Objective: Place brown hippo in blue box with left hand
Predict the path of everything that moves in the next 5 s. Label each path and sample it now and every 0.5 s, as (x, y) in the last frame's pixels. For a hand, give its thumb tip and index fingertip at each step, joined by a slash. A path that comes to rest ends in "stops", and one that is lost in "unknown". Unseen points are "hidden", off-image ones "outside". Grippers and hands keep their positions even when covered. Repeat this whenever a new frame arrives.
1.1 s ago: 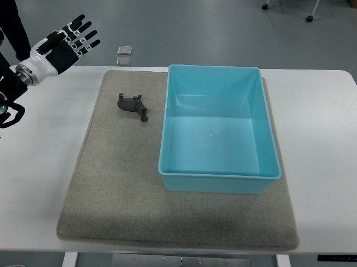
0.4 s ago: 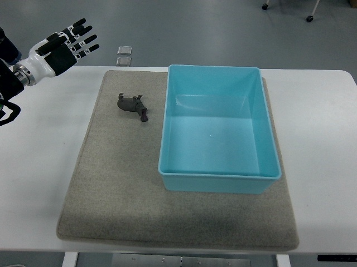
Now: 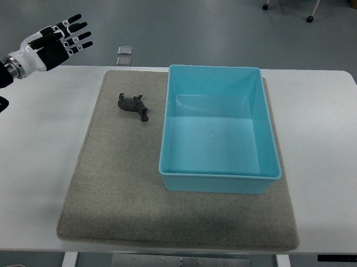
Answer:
five-fingered robot hand: (62, 35)/(80, 16) (86, 50)/(101, 21) (112, 66)/(121, 25) (119, 81)/(131, 39) (120, 96)/(137, 57) (121, 110)/(142, 72) (123, 114)/(143, 77) (125, 115)/(143, 87) (133, 117)/(149, 94) (133, 113)/(145, 99) (134, 109)/(142, 99)

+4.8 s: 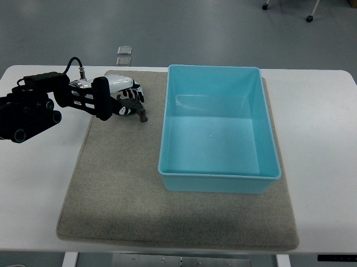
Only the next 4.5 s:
brown toy hippo: (132, 107) (131, 99) (123, 74) (144, 58) (189, 87) (205, 109) (229, 121) (233, 120) stops
five-fingered robot hand: (134, 112)/(143, 102) (133, 103)/(141, 95) (123, 79)/(132, 70) (143, 64)/(155, 55) (188, 93)/(201, 85) (204, 115)/(217, 108) (198, 110)/(226, 65) (175, 67)/(182, 16) (135, 36)/(135, 3) (88, 27)/(111, 6)

